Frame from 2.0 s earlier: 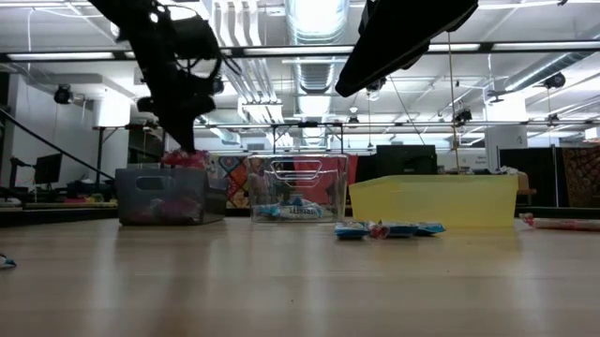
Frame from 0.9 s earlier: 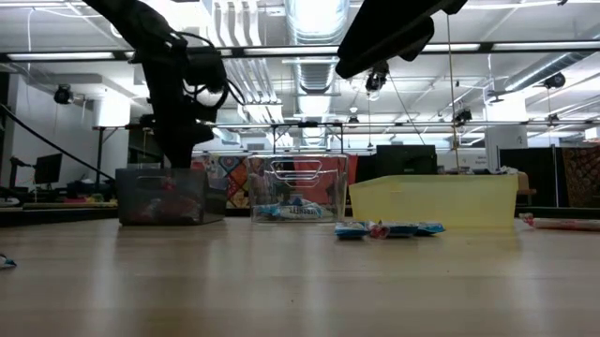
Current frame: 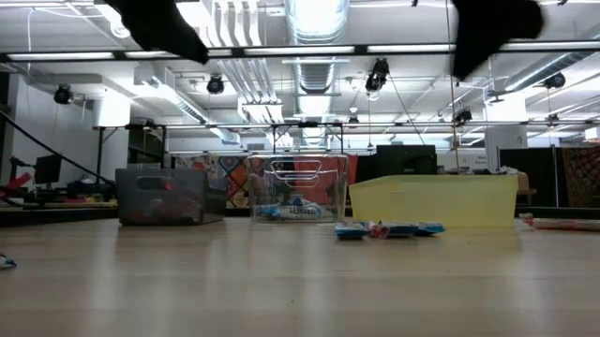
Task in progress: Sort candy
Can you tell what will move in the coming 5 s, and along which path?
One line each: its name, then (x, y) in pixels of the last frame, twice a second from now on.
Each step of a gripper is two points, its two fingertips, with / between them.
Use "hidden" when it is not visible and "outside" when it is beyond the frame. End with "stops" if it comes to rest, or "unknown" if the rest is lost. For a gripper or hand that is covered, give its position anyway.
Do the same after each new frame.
pink candy roll: (564, 224) (564, 224) (564, 224) (564, 224) (560, 225) (529, 173) (414, 105) hidden hidden hidden hidden
robot's left gripper: (206, 60)/(205, 56) (194, 40)/(192, 34) (194, 40)/(191, 34) (194, 41)/(191, 35) (194, 41)/(191, 35) (197, 51)/(194, 46) (197, 51)/(195, 46) (195, 54)/(192, 51) (193, 56)/(190, 53) (193, 56)/(190, 53) (188, 58)/(183, 53)
robot's right gripper: (454, 74)/(460, 79) (586, 114)/(592, 112) (584, 194)/(591, 189) (582, 226)/(588, 221) (581, 235)/(581, 234) (538, 172)/(538, 173) (422, 107)/(422, 107) (421, 176)/(421, 176) (412, 208)/(411, 208) (408, 209)/(405, 208) (414, 185)/(414, 183)

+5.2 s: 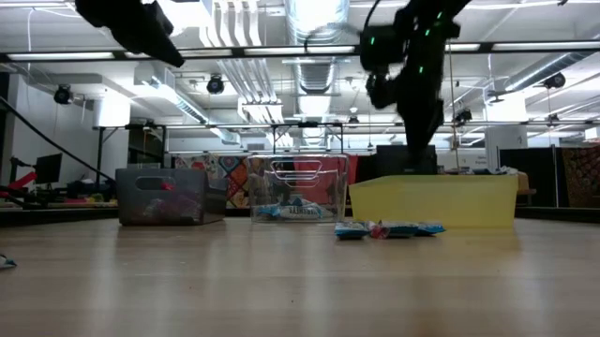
blue and white snack bar: (4, 262) (4, 262) hidden hidden hidden (101, 51) hidden (238, 2) (241, 5) (248, 16) (293, 86)
robot's left gripper: (178, 61)/(171, 54) (82, 113)/(13, 93) (21, 158)/outside outside outside (83, 77)/(82, 77) outside outside outside outside (221, 21)/(216, 6)
robot's right gripper: (412, 158)/(414, 160) (439, 81)/(439, 92) (473, 68)/(468, 84) (477, 63)/(472, 81) (474, 64)/(469, 81) (407, 51)/(399, 67) outside outside outside outside (281, 79)/(282, 80)

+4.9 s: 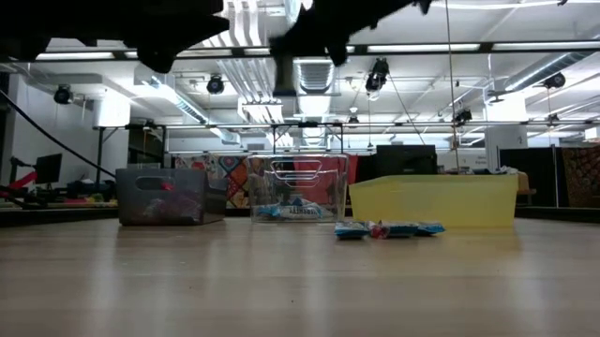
blue and white snack bar: (284, 66) (327, 167) (308, 203) (300, 210) stops
robot's left gripper: (225, 21)/(221, 6) (209, 18)/(205, 6) (209, 26)/(205, 14) (210, 33)/(206, 21) (210, 33)/(206, 22) (209, 35)/(206, 24) (208, 41)/(204, 32) (208, 42)/(204, 33) stops
robot's right gripper: (272, 53)/(273, 54) (315, 154)/(317, 155) (311, 167)/(320, 170) (310, 103)/(320, 116) (411, 82)/(424, 98) outside outside outside outside outside outside

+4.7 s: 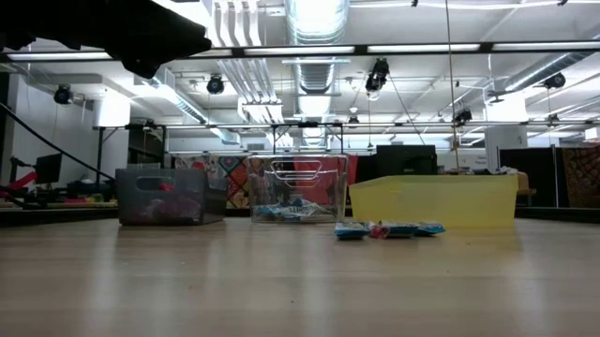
pink candy roll: hidden hidden hidden hidden hidden (457, 102) (424, 156) hidden hidden hidden hidden
robot's left gripper: (208, 43)/(204, 34) (208, 46)/(204, 37) (207, 48)/(203, 40) (207, 53)/(202, 46) (206, 59)/(201, 52) stops
robot's right gripper: outside outside outside outside outside (437, 99)/(439, 101) (413, 153)/(415, 153) (421, 181)/(430, 179) (383, 137)/(391, 140) (396, 95)/(401, 106) outside

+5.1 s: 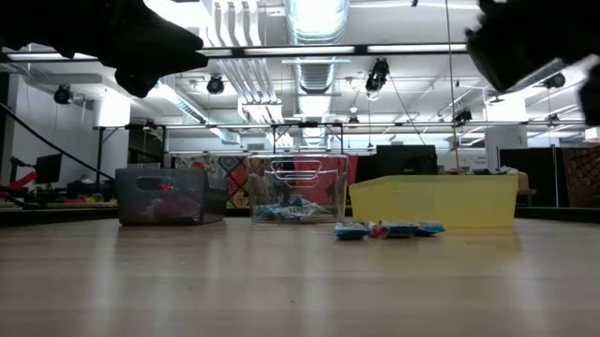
pink candy roll: hidden hidden hidden hidden hidden (553, 189) (483, 150) (423, 144) hidden hidden hidden
robot's left gripper: (205, 60)/(202, 47) (205, 60)/(202, 48) (205, 62)/(201, 49) (204, 63)/(201, 51) (204, 67)/(200, 56) (208, 79)/(204, 69) (209, 65)/(205, 54) (215, 42)/(211, 32) (214, 47)/(210, 36) (213, 48)/(210, 36) (224, 48)/(220, 31)
robot's right gripper: outside outside outside outside outside outside (491, 128)/(491, 128) (416, 141)/(416, 141) (411, 164)/(410, 163) (407, 152)/(409, 152) (398, 85)/(398, 91)

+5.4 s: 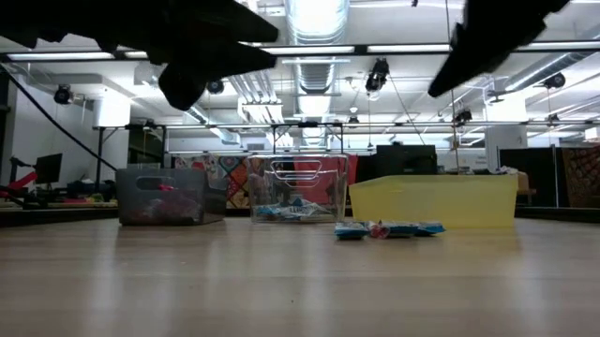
blue and white snack bar: (352, 229) (352, 229) (352, 229) (352, 229) (352, 229) (352, 229) (342, 229) (307, 230) (307, 230) (310, 229) (315, 225)
pink candy roll: (377, 230) (377, 230) (377, 230) (377, 230) (377, 230) (377, 230) (403, 232) (390, 232) stops
blue wrapped snack bar: (412, 229) (412, 229) (412, 229) (412, 229) (412, 229) (412, 229) (443, 229) stops
robot's left gripper: (271, 57)/(273, 37) (295, 117)/(303, 103) (309, 165)/(338, 153) (322, 201)/(356, 194) (327, 221)/(362, 216) (332, 227)/(352, 226) (327, 221)/(328, 221) (289, 199)/(289, 199) (291, 205)/(298, 206) (284, 228)/(302, 235) (290, 225)/(293, 226)
robot's right gripper: (431, 89)/(430, 93) (465, 140)/(463, 141) (448, 121)/(448, 124) (444, 118)/(444, 121) (446, 121)/(445, 123) stops

